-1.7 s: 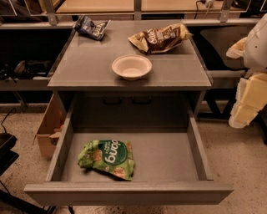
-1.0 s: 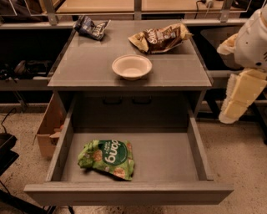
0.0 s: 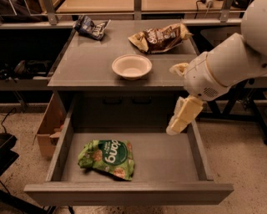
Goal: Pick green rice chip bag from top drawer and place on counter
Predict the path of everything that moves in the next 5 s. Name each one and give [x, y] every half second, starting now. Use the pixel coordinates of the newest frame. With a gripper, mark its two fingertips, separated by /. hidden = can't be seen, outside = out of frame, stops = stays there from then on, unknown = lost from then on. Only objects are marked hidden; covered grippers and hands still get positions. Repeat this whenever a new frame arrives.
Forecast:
green rice chip bag: [108, 159] [108, 159] [108, 159] [108, 159] [108, 159] [108, 159] [107, 160] [106, 161] [106, 161] [105, 162] [102, 164]
robot gripper: [170, 132]/[171, 70] [160, 141]/[159, 79] [149, 150]/[148, 89] [119, 157]/[123, 103] [98, 162]/[106, 113] [85, 166]/[96, 122] [81, 174]/[93, 132] [79, 173]/[91, 139] [79, 170]/[89, 142] [79, 170]/[87, 145] [76, 172]/[83, 147]

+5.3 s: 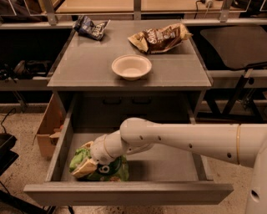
green rice chip bag: [101, 165] [99, 165] [98, 163] [96, 160] [93, 157] [109, 147] [133, 132] [142, 123] [156, 100] [172, 71] [189, 43]
robot gripper: [73, 174]/[80, 149] [72, 175]/[78, 149] [71, 172]/[76, 147] [69, 169]/[74, 144] [67, 166]/[71, 142] [83, 155]/[87, 131] [105, 141]/[108, 116] [113, 130]/[117, 106] [123, 106]/[129, 82] [135, 74]/[142, 52] [146, 43]/[155, 22]

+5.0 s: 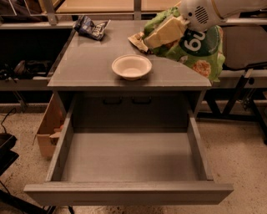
green rice chip bag: [189, 43] [178, 27] hidden hidden [95, 0] [81, 15] [78, 34] [76, 50] [76, 55] stops
robot gripper: [146, 43]/[155, 22] [138, 27]/[146, 8] outside outside outside outside [49, 25]/[56, 16] [50, 40]/[57, 32] [50, 46]/[57, 38] stops

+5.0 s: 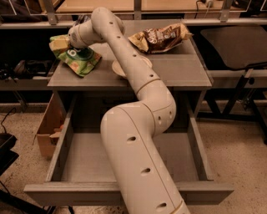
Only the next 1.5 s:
robot gripper: [50, 46]/[58, 37] [45, 42]/[60, 28] [39, 38]/[63, 20] [45, 25]/[69, 8]

